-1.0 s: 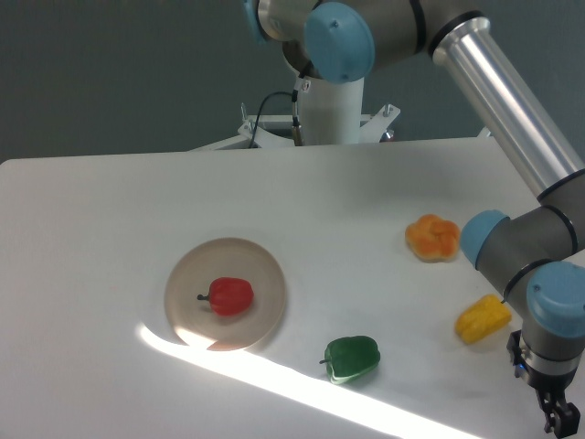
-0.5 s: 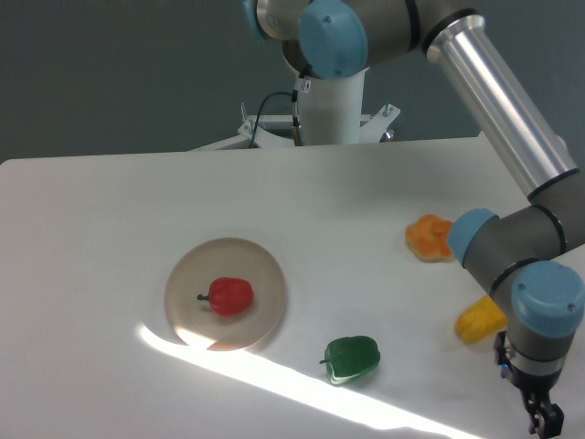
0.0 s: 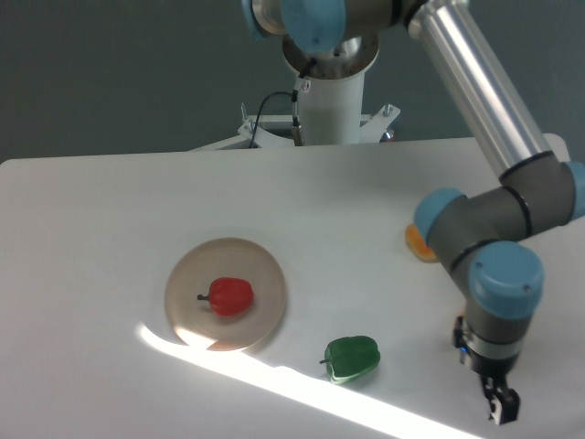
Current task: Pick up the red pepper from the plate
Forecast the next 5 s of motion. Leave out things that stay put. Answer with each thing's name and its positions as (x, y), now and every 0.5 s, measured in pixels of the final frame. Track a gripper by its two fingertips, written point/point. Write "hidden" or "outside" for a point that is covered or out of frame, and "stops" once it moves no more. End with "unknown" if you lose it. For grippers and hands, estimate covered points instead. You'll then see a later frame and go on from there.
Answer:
red pepper: (230, 296) (230, 296) (230, 296) (230, 296) (230, 296) (230, 296) (230, 296) (230, 296) (230, 296) (229, 298) (265, 300)
robot gripper: (506, 421)/(496, 405) (424, 371)/(415, 349) (357, 337)/(347, 313) (289, 303)/(279, 277) (264, 300)/(255, 274) (251, 307)/(243, 280) (239, 313)/(230, 286) (236, 318)/(228, 291) (236, 320)/(228, 294) (234, 316)/(229, 295) (271, 319)/(264, 298)

